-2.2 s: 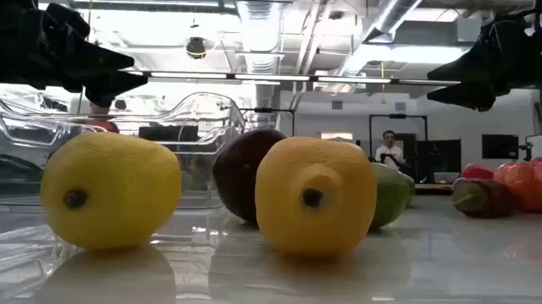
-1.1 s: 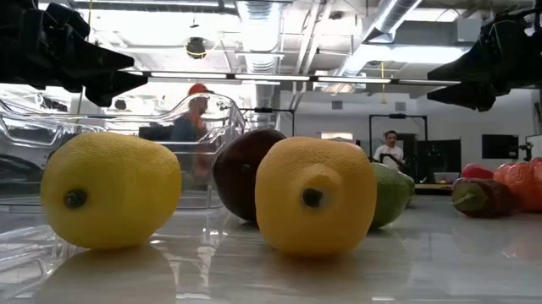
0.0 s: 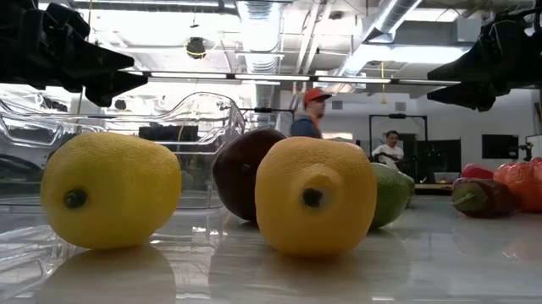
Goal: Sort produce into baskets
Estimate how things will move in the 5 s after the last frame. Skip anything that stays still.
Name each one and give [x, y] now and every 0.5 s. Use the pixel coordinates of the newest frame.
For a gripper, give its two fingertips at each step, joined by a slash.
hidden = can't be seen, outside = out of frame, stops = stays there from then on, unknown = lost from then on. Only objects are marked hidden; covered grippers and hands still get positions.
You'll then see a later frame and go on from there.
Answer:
robot's left gripper: [146, 80]/[133, 64] [146, 81]/[134, 63] [147, 57]/[138, 35] [146, 54]/[142, 35] [144, 60]/[147, 40] [162, 69]/[173, 58] [190, 53]/[171, 27] [175, 44]/[131, 8] [174, 45]/outside [177, 78]/[68, 55] [214, 99]/[70, 85]
robot's right gripper: [428, 76]/[428, 97] [428, 76]/[428, 98] [428, 81]/[427, 94] [428, 84]/[426, 90] [426, 41]/[425, 68] [424, 39]/[425, 68] [396, 57]/[399, 85] [352, 25]/[361, 54] [322, 12]/[333, 39] [333, 6]/[341, 38] [333, 5]/[341, 37]

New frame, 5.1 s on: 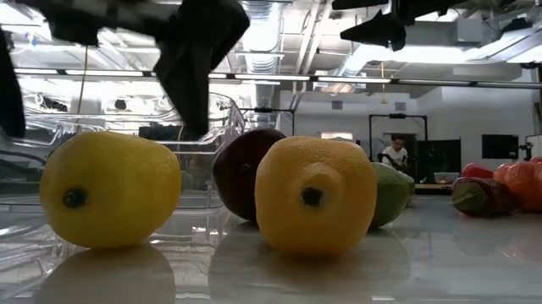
yellow lemon: [111, 191] [121, 190] [130, 189] [150, 86] [175, 72] [189, 176] [205, 180] stops
dark purple fruit: [254, 176] [254, 176] [254, 176] [254, 176] [254, 176] [254, 176] [254, 176] [254, 176] [254, 152] [253, 93] [226, 29]
robot's left gripper: [205, 134]/[41, 139] [187, 165]/[53, 182] [182, 190]/[83, 213] [181, 49]/[127, 43] [181, 53]/[163, 54] [197, 65]/[176, 60] [260, 56]/[221, 30] [302, 92]/[259, 99] [304, 152]/[250, 181] [283, 162]/[238, 189] [255, 7]/outside

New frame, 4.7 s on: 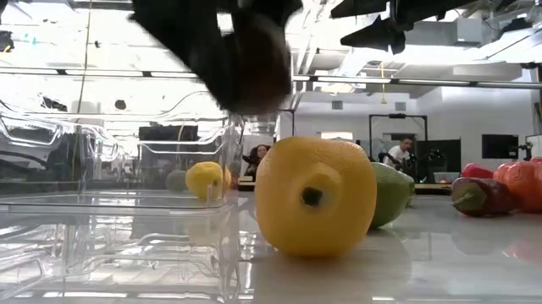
dark purple fruit: [252, 69] [208, 2] [174, 59] [145, 155] [110, 168] [119, 169] [128, 171] [134, 171] stops
large orange-yellow lemon: [316, 197] [316, 197] [316, 197] [316, 197] [320, 196] [329, 195] [338, 194] [319, 172] [255, 118] [192, 63] [148, 133]
robot's left gripper: [282, 97]/[237, 106] outside [196, 74]/[181, 71] [215, 77]/[196, 70] [277, 53]/[242, 21] [363, 75]/[233, 47] [344, 179]/[284, 210] [318, 151]/[280, 164] [255, 30]/[228, 25] [190, 62]/[172, 65] [232, 48]/[207, 40]

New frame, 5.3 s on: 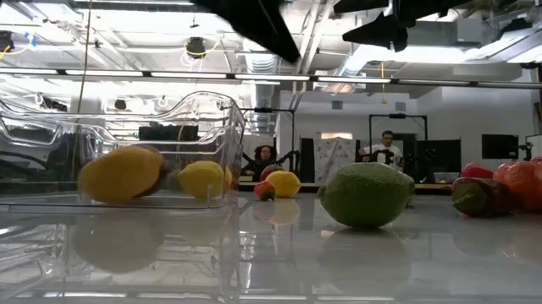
large orange-yellow lemon: [121, 175] [147, 178] [147, 178] [147, 178] [133, 178] [118, 178] [103, 178] stops
green lime: [365, 195] [365, 195] [363, 194] [349, 158] [289, 165] [229, 173] [169, 181] stops
robot's left gripper: [298, 60]/[273, 41] [388, 125]/[387, 127] [372, 174]/[376, 189] [354, 136]/[355, 141] [263, 15]/[262, 13] [184, 78]/[178, 77] [201, 86]/[201, 89] [218, 89]/[221, 91] [189, 123]/[200, 119] [181, 147]/[196, 143] [171, 164]/[192, 161]
robot's right gripper: [334, 9]/[343, 39] [334, 10]/[343, 40] [335, 11]/[344, 41] [335, 12]/[344, 42] [338, 9]/[346, 39] [337, 7]/[345, 38] [337, 10]/[345, 40] [334, 22]/[344, 51] [326, 32]/[337, 53] [326, 40]/[337, 50] [329, 42]/[337, 51]

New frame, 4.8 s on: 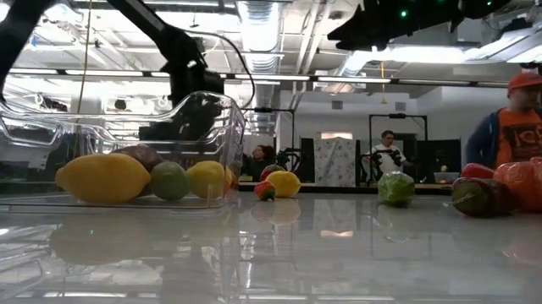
large orange-yellow lemon: [103, 178] [103, 178] [95, 178] [89, 178] stops
dark green lime: hidden hidden hidden hidden hidden [223, 133] [220, 56] [194, 52] [165, 114] [141, 141] [136, 146]
robot's left gripper: [182, 159]/[202, 153] [171, 166]/[195, 162] [168, 181]/[194, 179] [163, 183]/[187, 181] [176, 177]/[190, 175] [224, 123]/[233, 113] [221, 66]/[215, 44] [197, 62]/[183, 42] [173, 118]/[158, 101] [244, 104]/[246, 92] [286, 144]/[289, 147]
robot's right gripper: [327, 39]/[336, 49] [330, 36]/[337, 46] [330, 33]/[336, 43] [330, 34]/[336, 43] [331, 35]/[336, 44] [331, 36]/[336, 45] [332, 34]/[339, 50] [340, 33]/[346, 52] [334, 34]/[340, 54] stops

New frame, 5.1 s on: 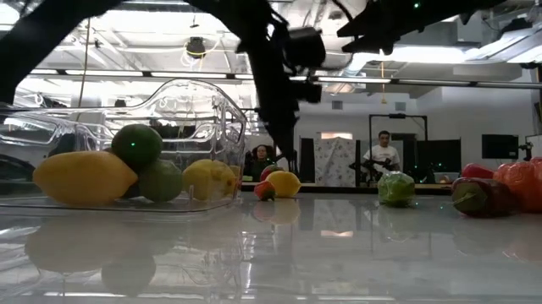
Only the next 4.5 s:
dark purple fruit: [130, 171] [130, 171] [130, 171] [130, 171] [127, 172] [120, 172] [114, 172] stops
yellow lemon: [282, 184] [268, 183] [274, 156] [249, 107] [188, 111] [179, 149] [172, 179] stops
light green bumpy gourd: [396, 189] [396, 189] [396, 189] [396, 189] [396, 189] [396, 189] [398, 189] [404, 189] [378, 168] [277, 105]
robot's left gripper: [288, 154]/[290, 158] [276, 180]/[276, 184] [271, 178]/[271, 180] [273, 63]/[267, 45] [183, 118]/[168, 105] [199, 101]/[177, 97] [199, 40]/[190, 27] [191, 25]/[184, 4] outside outside
robot's right gripper: [336, 34]/[342, 51] [343, 26]/[347, 44] [342, 26]/[347, 44] [344, 31]/[348, 48] [333, 40]/[339, 57] [345, 88]/[357, 101] [370, 154]/[403, 161] [384, 195]/[416, 193] [374, 180]/[390, 179] [260, 93]/[276, 100]

